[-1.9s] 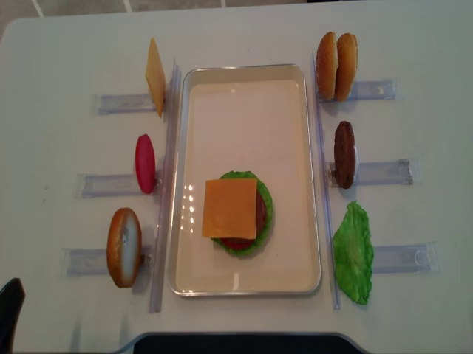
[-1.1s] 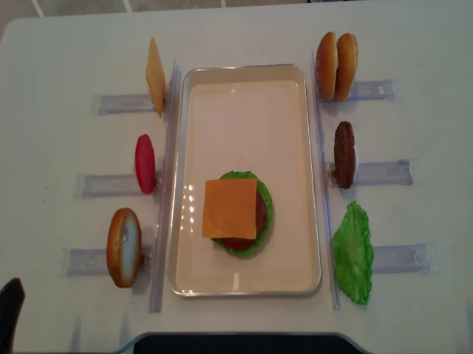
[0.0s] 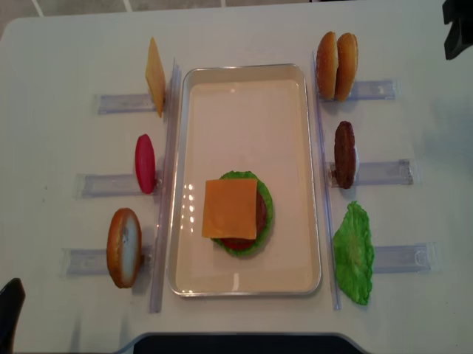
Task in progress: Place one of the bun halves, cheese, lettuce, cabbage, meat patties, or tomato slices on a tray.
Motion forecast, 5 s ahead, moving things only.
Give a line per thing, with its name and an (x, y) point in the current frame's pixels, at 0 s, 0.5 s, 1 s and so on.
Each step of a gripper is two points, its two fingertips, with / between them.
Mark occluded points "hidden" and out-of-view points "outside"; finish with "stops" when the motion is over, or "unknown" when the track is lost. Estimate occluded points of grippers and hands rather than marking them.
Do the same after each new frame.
sesame top bun: (327, 65) (327, 65) (327, 65) (327, 65) (327, 65) (327, 65) (327, 65) (326, 64) (325, 64) (325, 62) (331, 44)
right gripper: (447, 57)/(472, 62) (428, 14)/(472, 17) (387, 27)/(434, 29) (331, 42)/(376, 41) (311, 43)/(354, 42) (309, 49)/(350, 48) (302, 61)/(341, 60) (306, 66)/(337, 64) (314, 69)/(335, 66) (318, 68)/(335, 64) (323, 48)/(342, 46)

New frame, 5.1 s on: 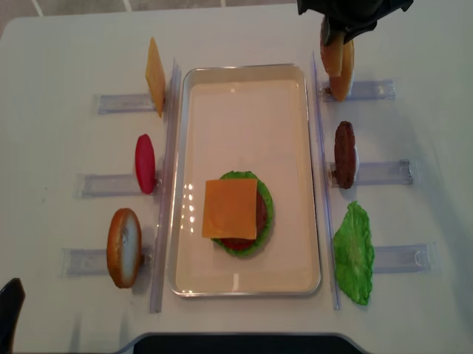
sesame top bun: (332, 41) (316, 74) (294, 161) (242, 171) (232, 180) (234, 201) (230, 201) (226, 199) (226, 199) (226, 198) (228, 195)
right gripper: (324, 44)/(344, 43) (312, 73)/(333, 75) (292, 168)/(309, 171) (243, 183)/(257, 189) (236, 185)/(248, 191) (236, 202)/(248, 206) (232, 201)/(244, 206) (228, 199)/(241, 204) (228, 198)/(241, 203) (228, 197)/(240, 202) (230, 193)/(242, 198)

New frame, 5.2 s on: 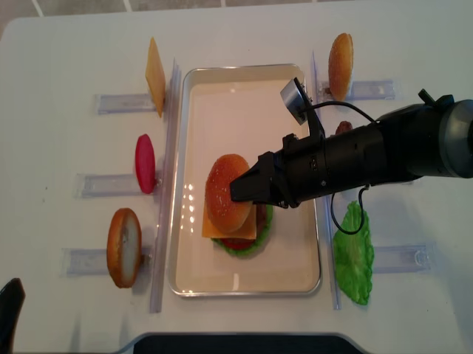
sesame top bun: (229, 193) (228, 195) (228, 203) (231, 204) (233, 205) stops
right gripper: (231, 191)/(243, 197) (231, 194)/(242, 199) (231, 200)/(242, 205) (245, 193)/(263, 200) (259, 186)/(283, 195) (273, 179)/(304, 190) (368, 146)/(395, 163) (461, 128)/(462, 150) (472, 128)/(472, 149) outside outside

